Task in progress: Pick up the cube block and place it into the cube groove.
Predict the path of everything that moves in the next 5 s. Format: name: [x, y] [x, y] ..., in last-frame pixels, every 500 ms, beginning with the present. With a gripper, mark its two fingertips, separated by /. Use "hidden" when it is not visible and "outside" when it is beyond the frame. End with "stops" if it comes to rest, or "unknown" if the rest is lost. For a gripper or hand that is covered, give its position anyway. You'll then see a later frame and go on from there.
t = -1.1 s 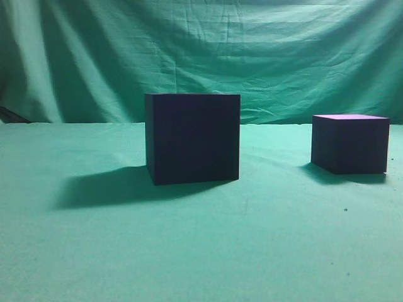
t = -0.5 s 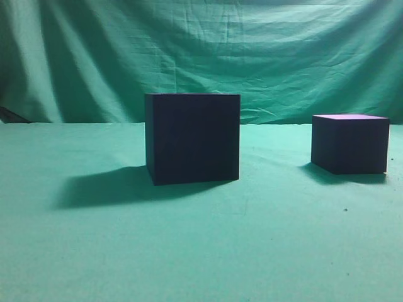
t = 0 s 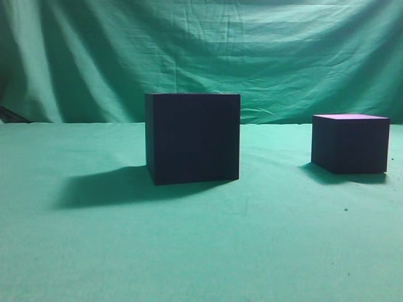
small purple cube: [350, 143] [350, 143] [350, 143] [350, 143] [350, 143] [344, 133] [293, 78] [216, 33] [199, 61] [205, 65] [203, 64]
large dark box with cube groove: [192, 138] [192, 138] [192, 138] [192, 138] [192, 138] [192, 138] [192, 138] [193, 138] [195, 138] [201, 138] [202, 138]
black two-finger gripper: outside outside outside outside [335, 84]/[376, 85] [308, 120]/[378, 118] [267, 71]/[324, 72] [187, 20]/[249, 28] [167, 53]/[229, 56] [172, 58]/[235, 60] [170, 57]/[233, 60]

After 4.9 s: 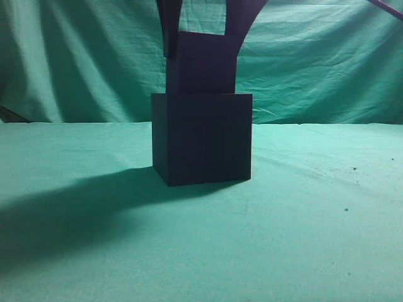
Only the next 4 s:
black two-finger gripper: [169, 57]/[232, 60] [169, 57]/[237, 62] [162, 57]/[238, 65] outside outside outside outside outside outside

